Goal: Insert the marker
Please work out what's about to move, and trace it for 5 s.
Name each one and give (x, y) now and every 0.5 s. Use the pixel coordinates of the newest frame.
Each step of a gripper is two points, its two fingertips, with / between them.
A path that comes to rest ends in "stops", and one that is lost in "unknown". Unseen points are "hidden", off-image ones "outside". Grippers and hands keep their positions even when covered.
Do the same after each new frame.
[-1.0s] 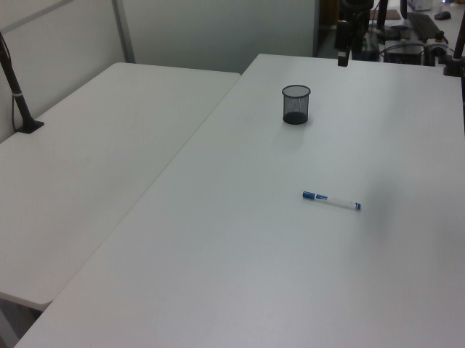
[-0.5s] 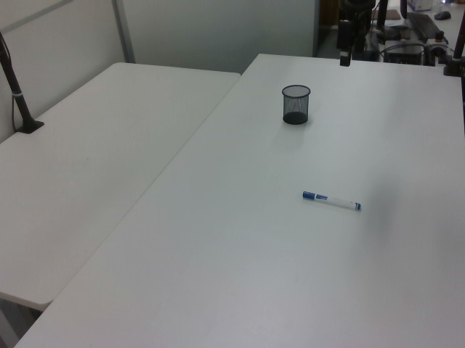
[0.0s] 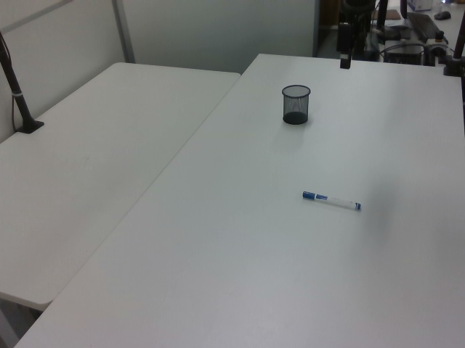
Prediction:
blue and white marker: (331, 201) (331, 201) (331, 201) (331, 201) (331, 201) (331, 201) (331, 201) (331, 201) (331, 201) (321, 190) (299, 110)
gripper: (358, 55)/(345, 68) (354, 101)/(345, 118) (350, 148)/(343, 166) (339, 175)/(331, 190) (325, 189)/(319, 200) (317, 193)/(314, 198) (317, 189)/(311, 198) (313, 192)/(308, 200) (311, 194)/(307, 199) (301, 185)/(298, 189) (284, 103)/(280, 105)

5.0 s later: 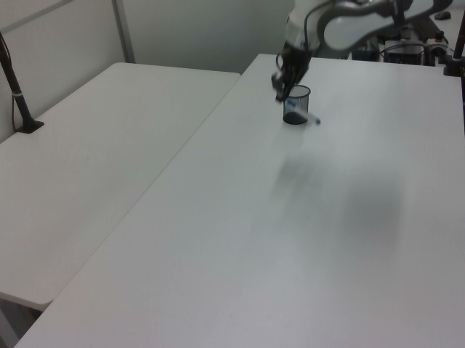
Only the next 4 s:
blue and white marker: (299, 109) (306, 44) (301, 52) (297, 70) (293, 91) (294, 99) stops
gripper: (284, 102)/(280, 104) (298, 28)/(293, 29) (294, 37)/(289, 38) (289, 53)/(285, 54) (287, 61)/(280, 64) (290, 61)/(270, 69) (299, 65)/(278, 76) (334, 71)/(317, 86) (349, 62)/(336, 76)

